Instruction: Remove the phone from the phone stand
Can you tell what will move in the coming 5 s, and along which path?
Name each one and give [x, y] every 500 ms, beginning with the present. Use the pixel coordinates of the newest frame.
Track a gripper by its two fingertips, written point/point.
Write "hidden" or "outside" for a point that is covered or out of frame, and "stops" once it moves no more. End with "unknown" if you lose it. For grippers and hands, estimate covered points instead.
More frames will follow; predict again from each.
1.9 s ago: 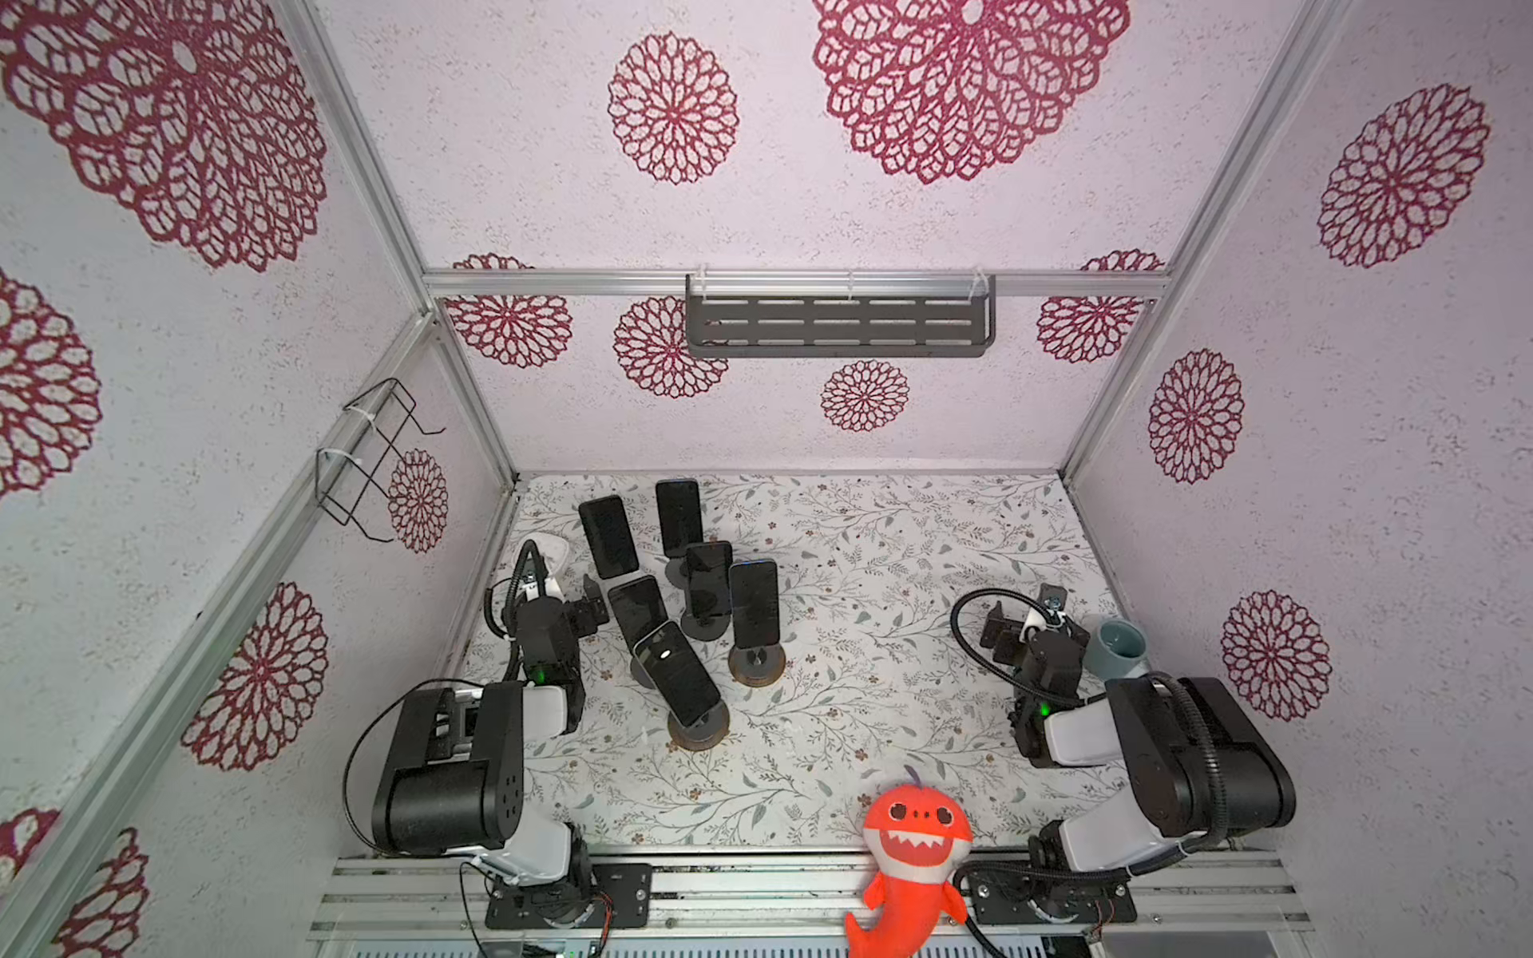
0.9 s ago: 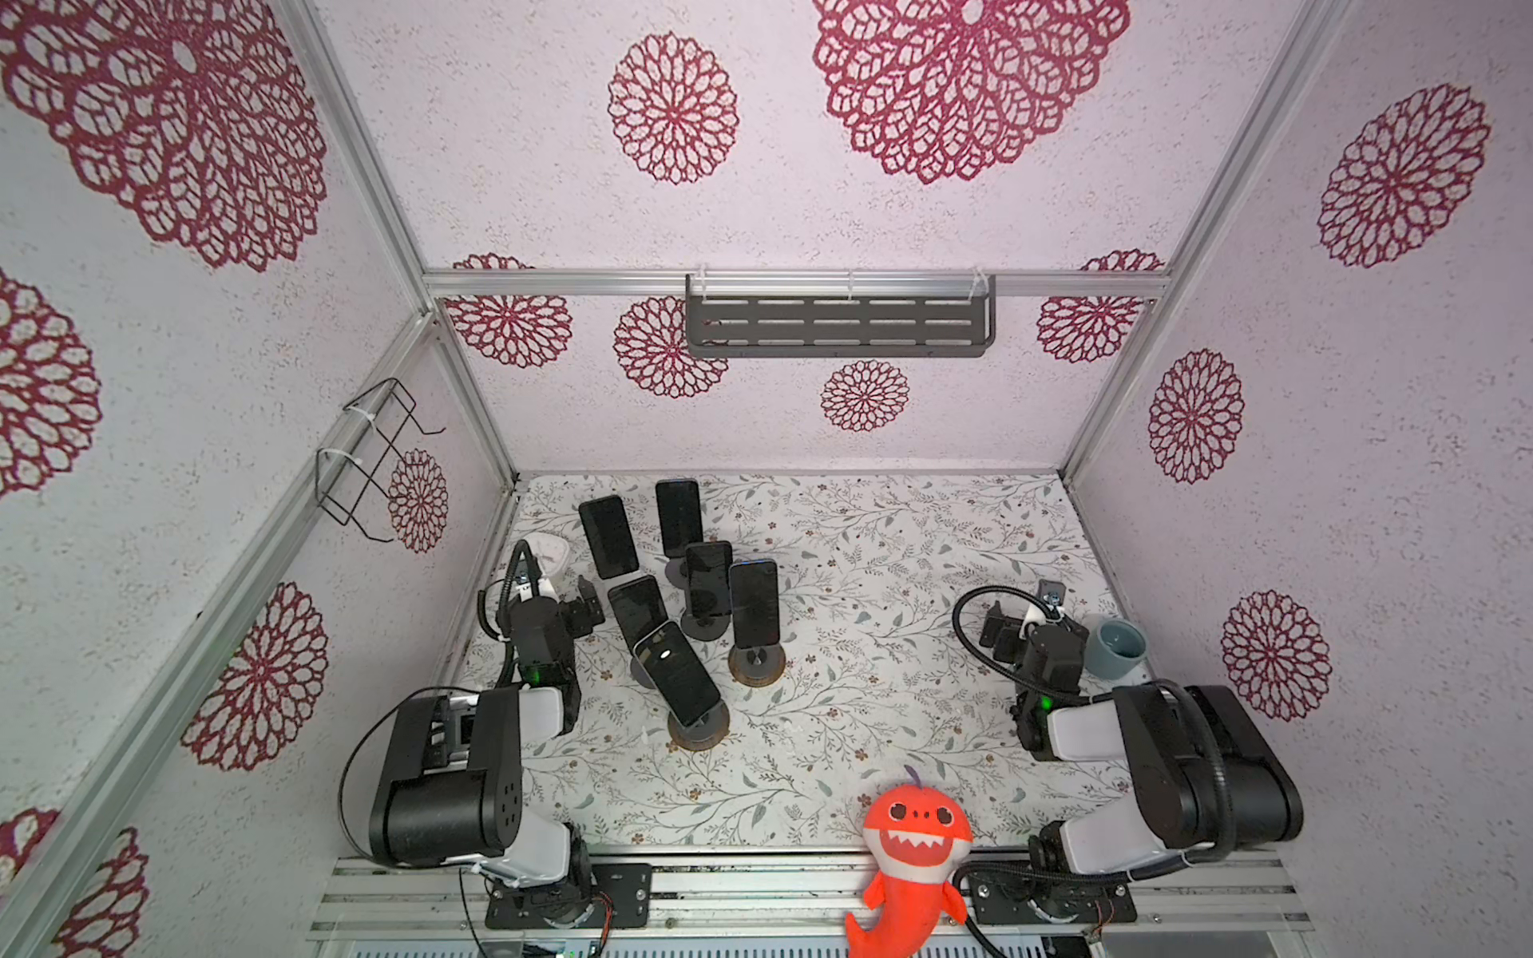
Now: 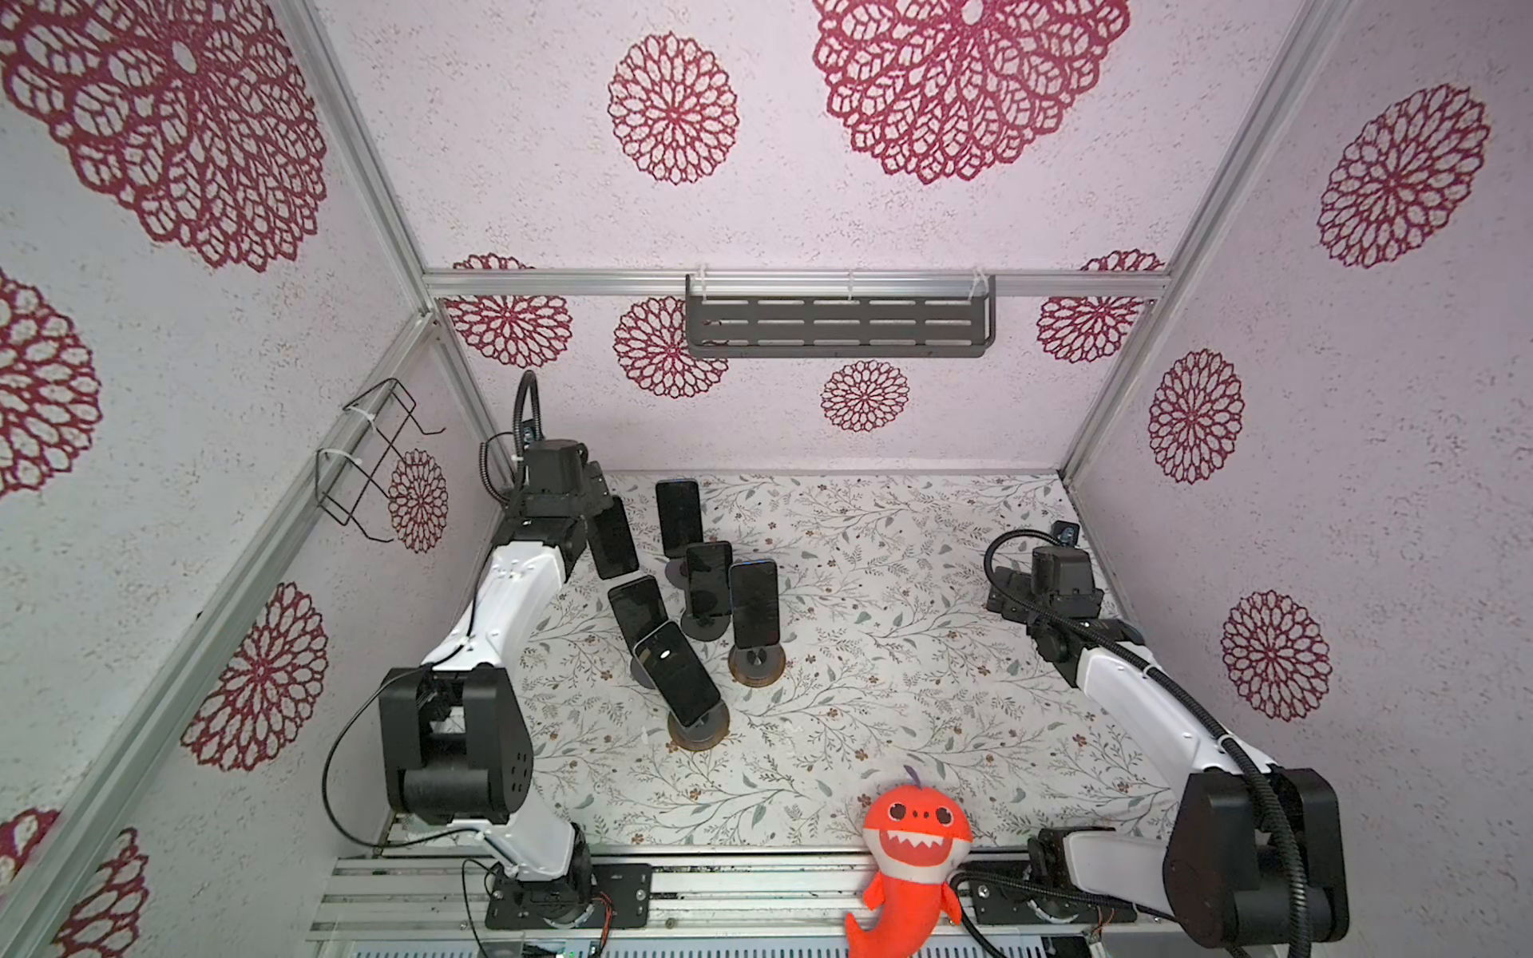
black phone: [608, 536] [608, 536] [608, 536] [608, 536] [608, 536] [608, 536] [608, 533] [607, 514] [609, 482] [672, 470] [733, 486]
robot's left gripper: [523, 497]/[583, 476] [555, 497]/[610, 475] [570, 514]/[623, 494] [572, 521]/[624, 500] [579, 516]/[619, 500] [579, 516]/[619, 500] [577, 514]/[617, 498] [570, 498]/[613, 482] [555, 456]/[603, 439] [642, 430]/[688, 416] [717, 446]/[756, 434]
robot's right gripper: [1003, 582]/[1069, 597] [1001, 586]/[1066, 601] [1000, 587]/[1065, 602] [1000, 587]/[1065, 602] [999, 587]/[1063, 601] [999, 587]/[1063, 601] [997, 587]/[1061, 601] [989, 588]/[1052, 601] [941, 543]/[999, 546] [830, 515]/[867, 489] [773, 519]/[800, 493]

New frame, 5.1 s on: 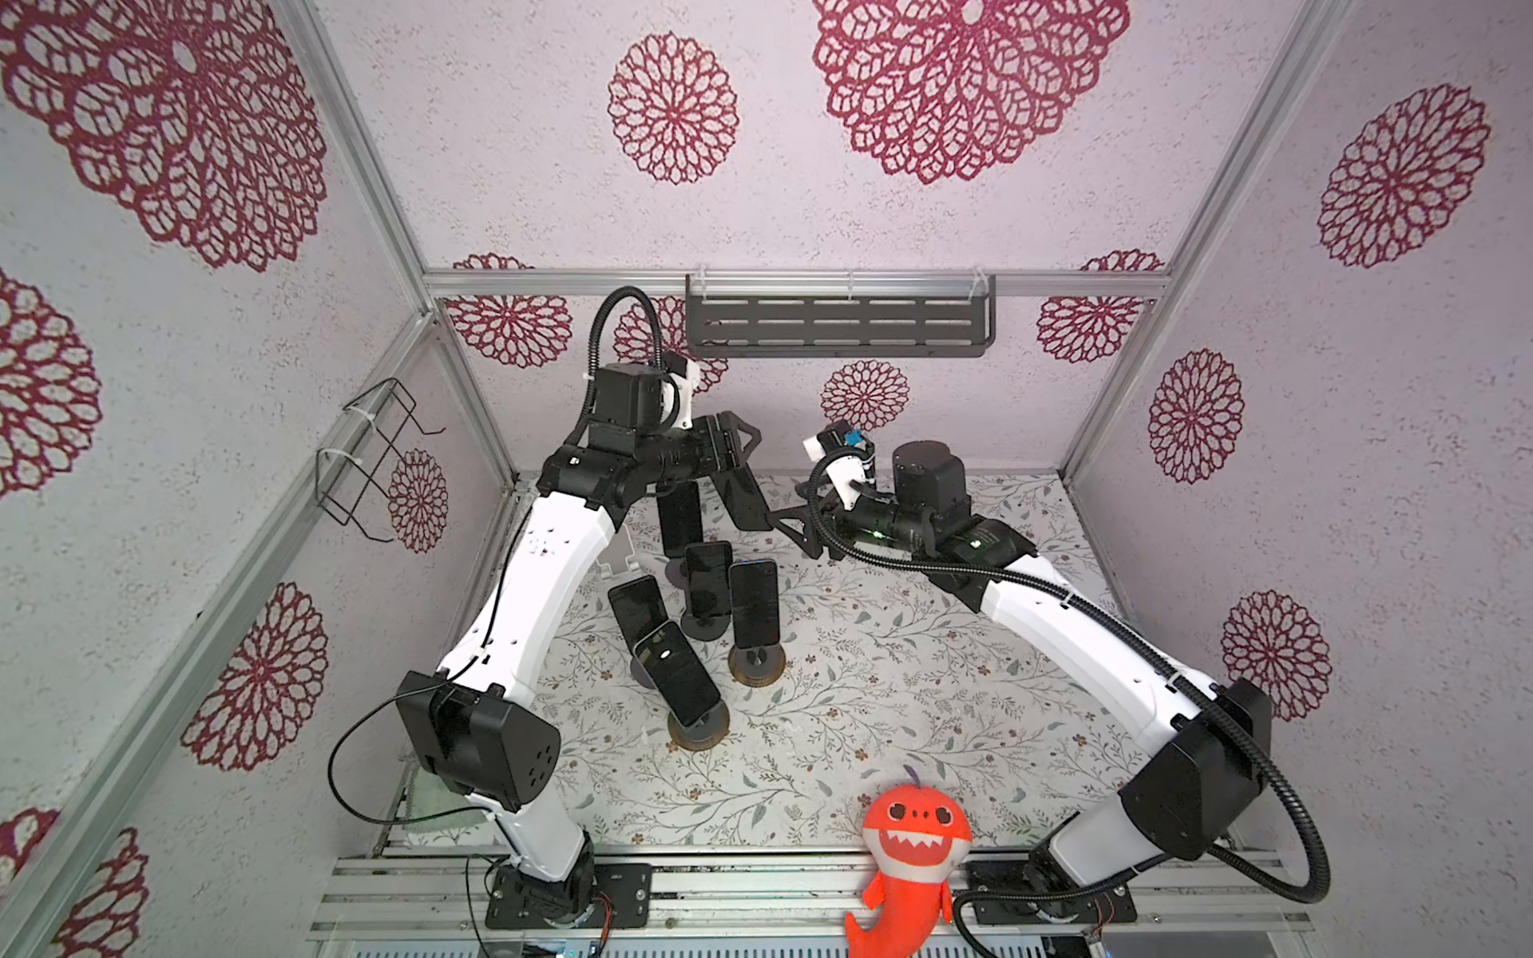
black phone: [740, 489] [752, 498] [754, 498] [802, 473] [806, 461] [796, 455] [792, 459] [792, 465] [809, 474] stops
robot's left gripper: [722, 448]/[760, 436] [732, 460]/[769, 447] [721, 467]/[767, 451] [741, 452]/[763, 448] [775, 449]/[790, 447] [782, 440]/[789, 440] [789, 441]/[792, 440] [779, 453]/[782, 451] [797, 459]/[802, 457] stops
robot's right gripper: [768, 518]/[794, 492] [757, 508]/[763, 503] [760, 509]/[763, 506] [828, 481]/[830, 481] [821, 469]/[822, 469] [813, 468]/[813, 468] [818, 467]/[819, 471] [834, 474]/[880, 471] [793, 497]/[845, 486] [786, 507]/[827, 498] [785, 506]/[822, 498]

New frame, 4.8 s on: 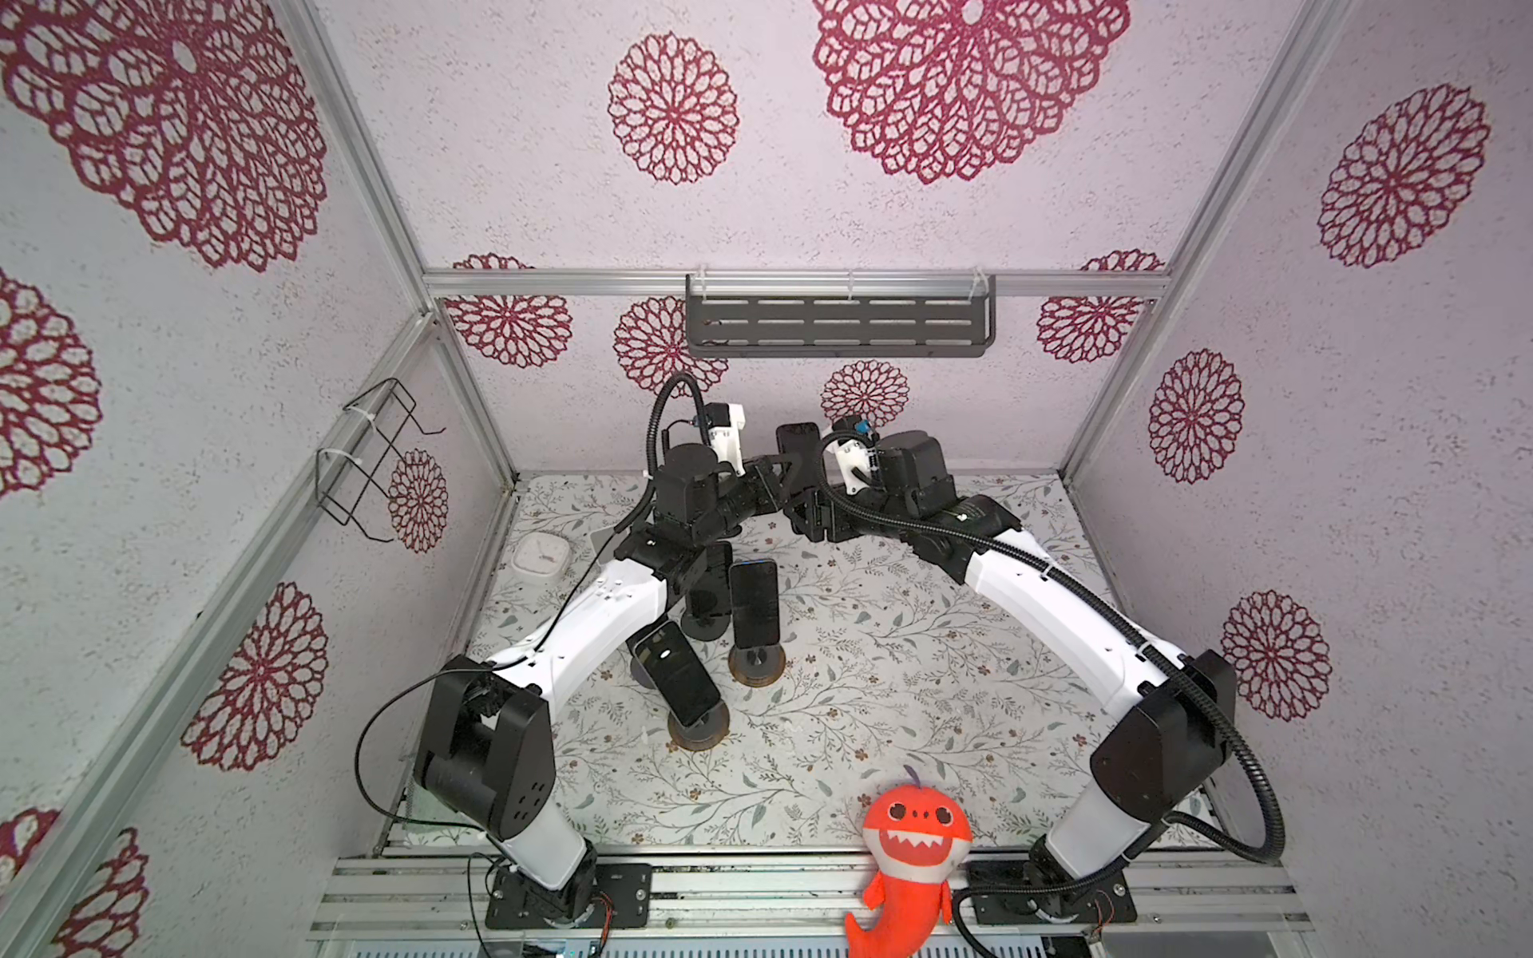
black phone: [802, 477] [805, 481] [847, 497] [938, 508] [951, 537] stops
robot's left gripper: [796, 461]/[801, 460] [788, 459]/[813, 452] [748, 457]/[793, 441] [691, 472]/[744, 453] [668, 487]/[724, 468] [666, 491]/[723, 471] [665, 491]/[722, 471] [659, 498]/[719, 479] [650, 483]/[715, 471] [639, 487]/[699, 477] [649, 498]/[704, 492]
robot's right gripper: [785, 509]/[822, 500] [788, 511]/[826, 502] [815, 522]/[854, 517] [935, 529]/[978, 532] [941, 556]/[980, 557] [934, 561]/[972, 563] [933, 558]/[972, 560] [926, 555]/[976, 558] [941, 547]/[994, 550] [943, 558]/[998, 565] [942, 560]/[996, 567]

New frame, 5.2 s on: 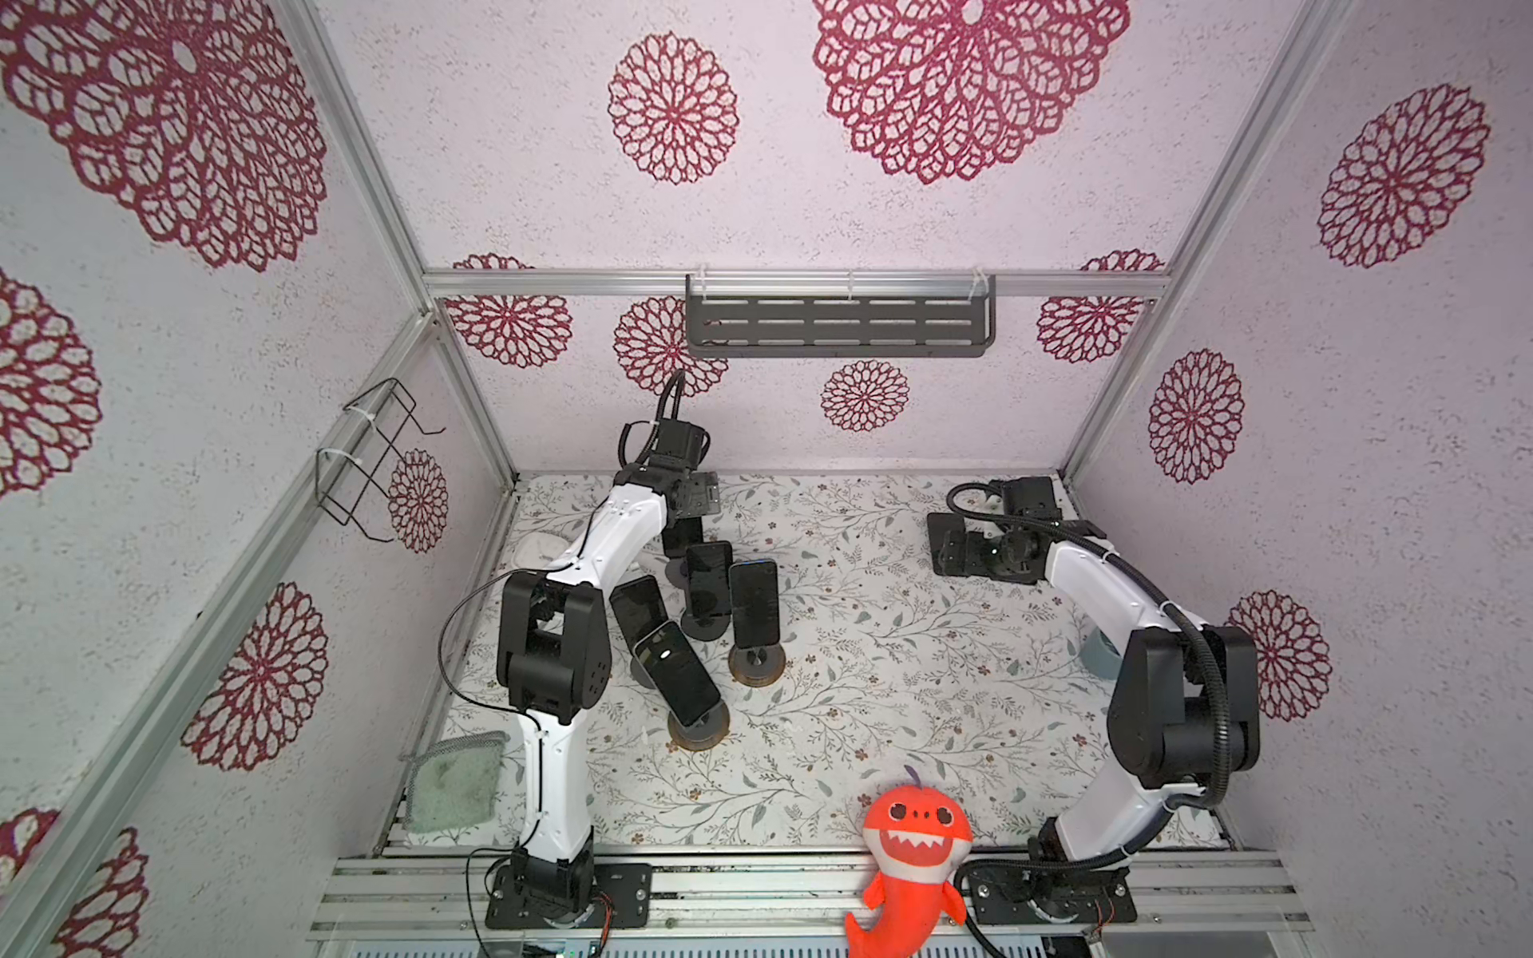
black phone with bluish edge: [680, 517] [680, 517] [680, 517] [683, 513] [684, 495] [692, 461] [724, 463] [769, 496] stops
robot's left gripper: [650, 501]/[705, 496] [654, 500]/[701, 495] [657, 500]/[699, 495] [658, 498]/[701, 494] [658, 477]/[703, 473] [654, 438]/[701, 431] [690, 419]/[735, 408] [737, 472]/[775, 457] stops
robot's right gripper: [942, 559]/[996, 567] [942, 558]/[996, 565] [939, 560]/[993, 568] [939, 560]/[992, 568] [936, 560]/[989, 568] [924, 553]/[973, 560] [860, 490]/[899, 483] [806, 493]/[840, 472] [788, 507]/[815, 492] [788, 501]/[800, 494] [783, 502]/[787, 499]

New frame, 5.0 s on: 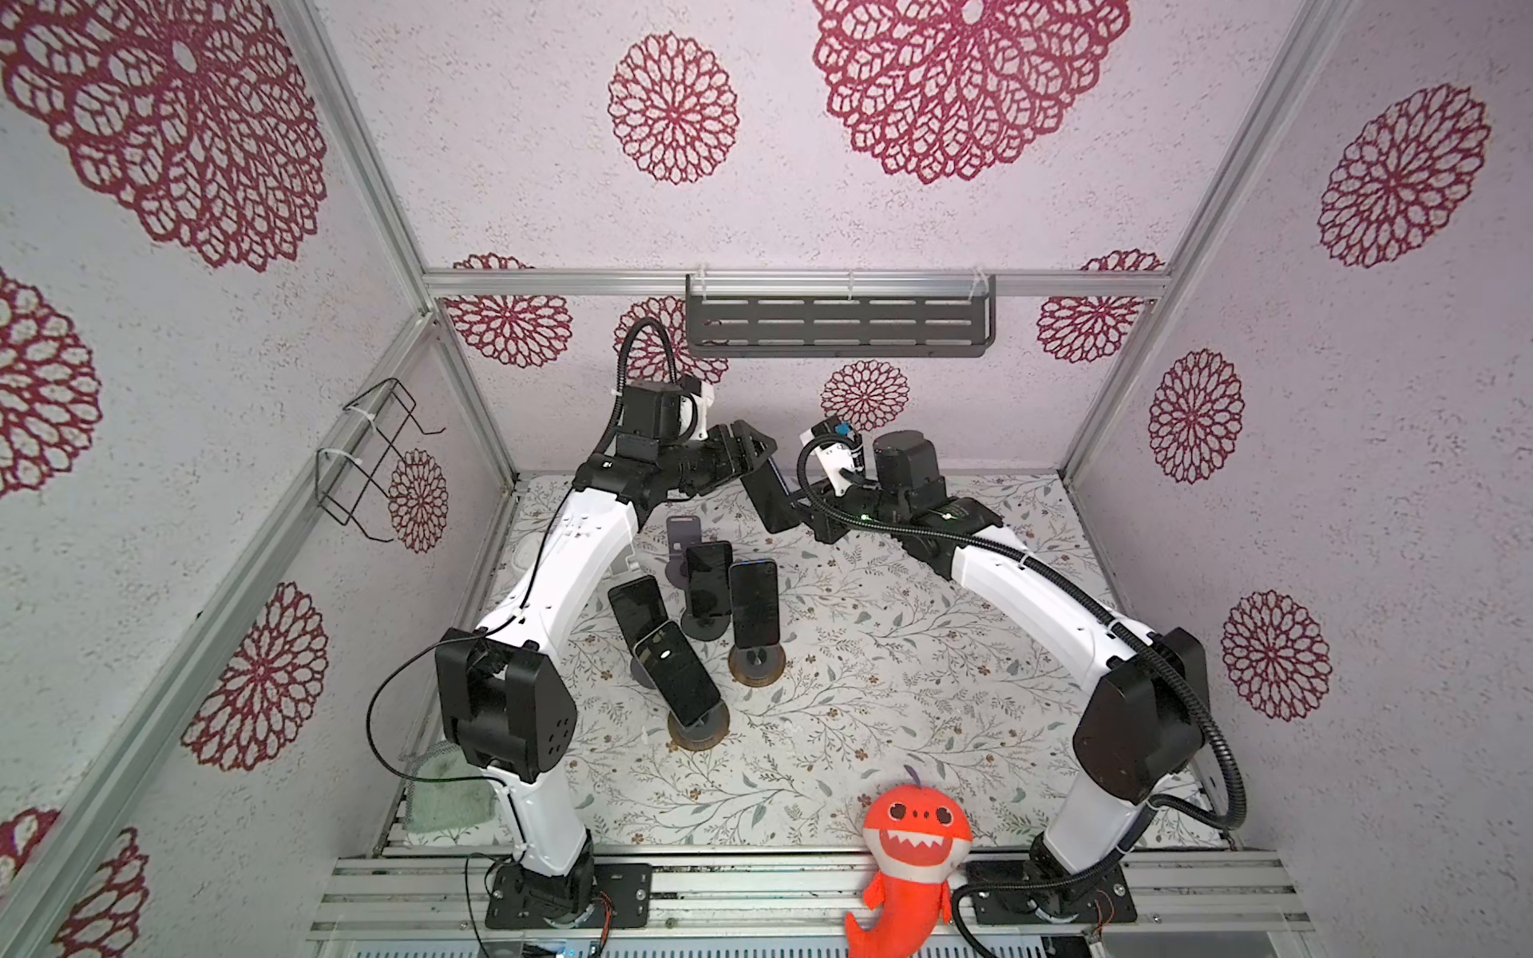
black phone with bluish edge: [769, 491] [798, 477] [809, 459] [801, 444] [795, 440] [793, 445] [796, 456] [807, 470] stops
robot's left gripper: [743, 464]/[776, 446] [736, 456]/[771, 438] [741, 430]/[773, 424] [762, 429]/[782, 424] [779, 419]/[788, 416] [782, 416]/[784, 415] [779, 426]/[782, 425] [800, 444]/[805, 443] stops
robot's right gripper: [783, 502]/[787, 499] [813, 497]/[817, 496] [826, 475]/[828, 476] [823, 461]/[823, 461] [814, 465]/[814, 466] [813, 468]/[813, 469] [824, 460]/[835, 470] [800, 485]/[843, 479] [791, 501]/[837, 492] stops

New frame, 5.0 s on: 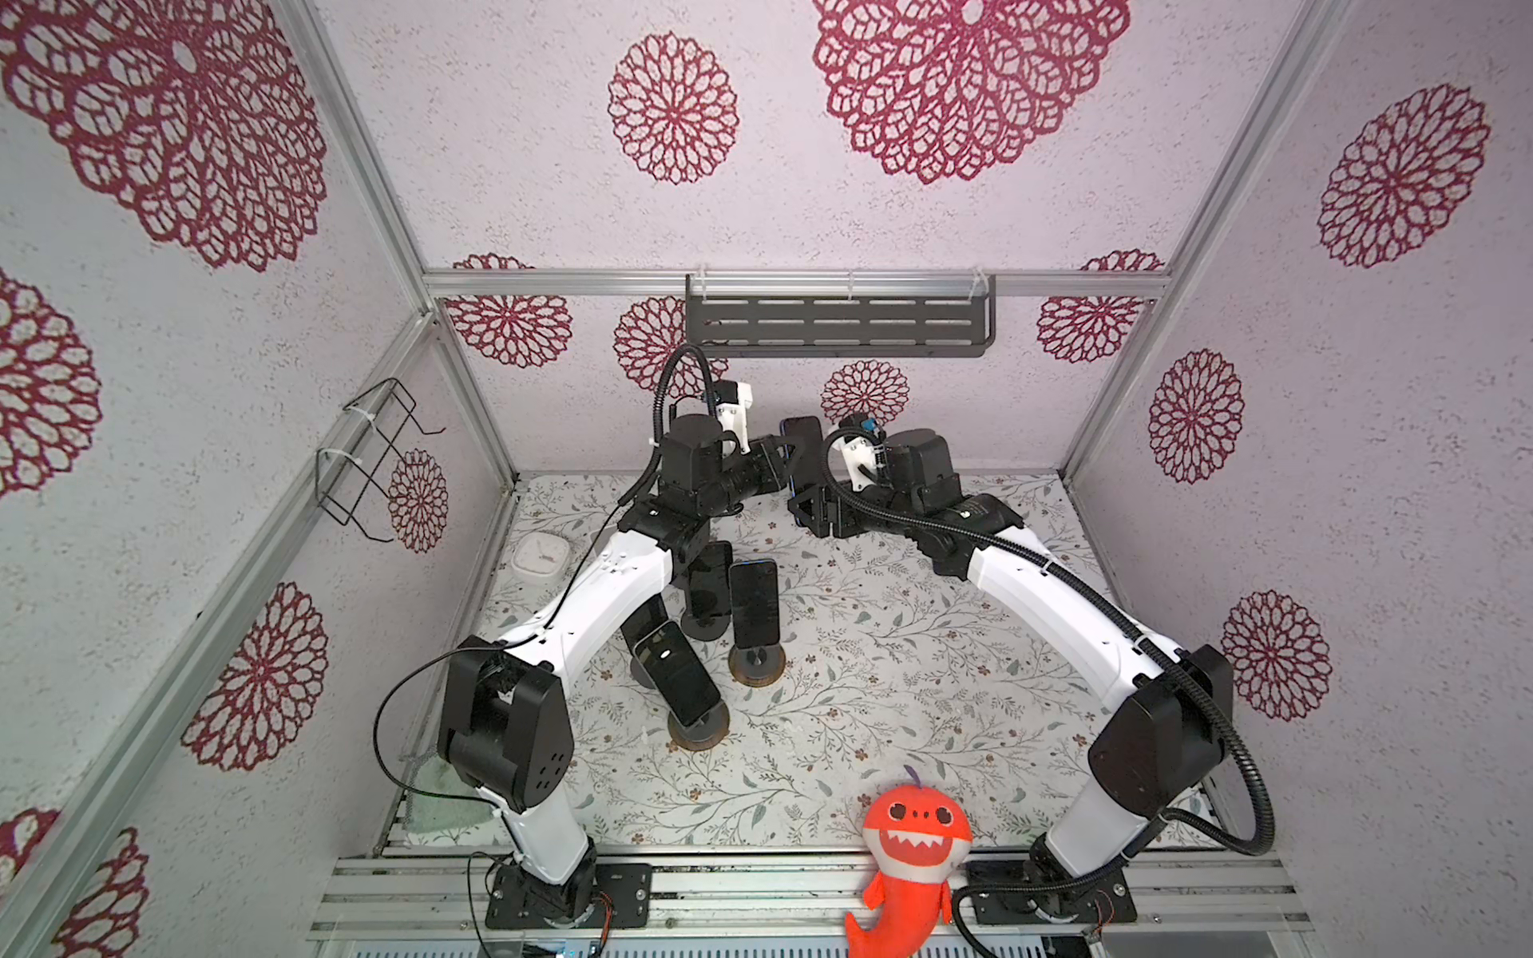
black phone with bluish edge: [807, 472] [811, 477] [859, 491] [915, 515] [914, 546] stops
robot's left gripper: [799, 445]/[804, 443] [785, 439]/[819, 430] [711, 437]/[761, 424] [640, 538]/[700, 524] [645, 572]/[707, 558] [645, 572]/[706, 558] [646, 569]/[707, 554] [647, 568]/[708, 553] [646, 568]/[708, 553] [623, 569]/[692, 549] [614, 582]/[681, 559]
robot's right gripper: [791, 504]/[827, 497] [796, 510]/[832, 504] [849, 520]/[891, 520] [906, 541]/[948, 544] [905, 566]/[944, 568] [902, 561]/[940, 563] [899, 560]/[938, 562] [893, 558]/[934, 560] [892, 558]/[935, 560] [897, 539]/[951, 541] [902, 551]/[957, 551]

